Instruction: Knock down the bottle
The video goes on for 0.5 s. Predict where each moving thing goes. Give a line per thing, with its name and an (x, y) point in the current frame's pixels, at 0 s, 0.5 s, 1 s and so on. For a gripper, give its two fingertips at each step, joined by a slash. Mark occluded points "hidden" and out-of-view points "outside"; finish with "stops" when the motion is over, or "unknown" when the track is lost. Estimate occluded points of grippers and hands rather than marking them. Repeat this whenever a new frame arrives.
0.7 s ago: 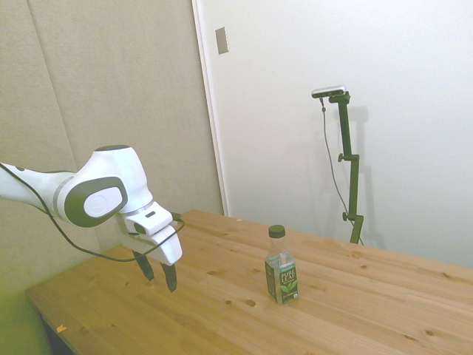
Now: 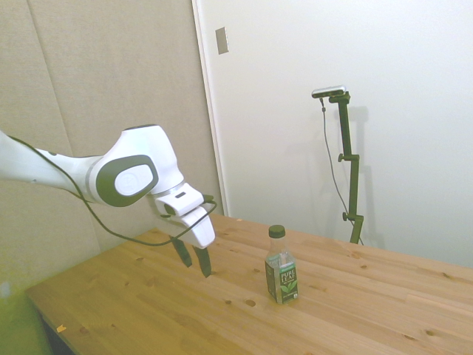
gripper: (209, 271)/(191, 261) (239, 259)/(229, 252)

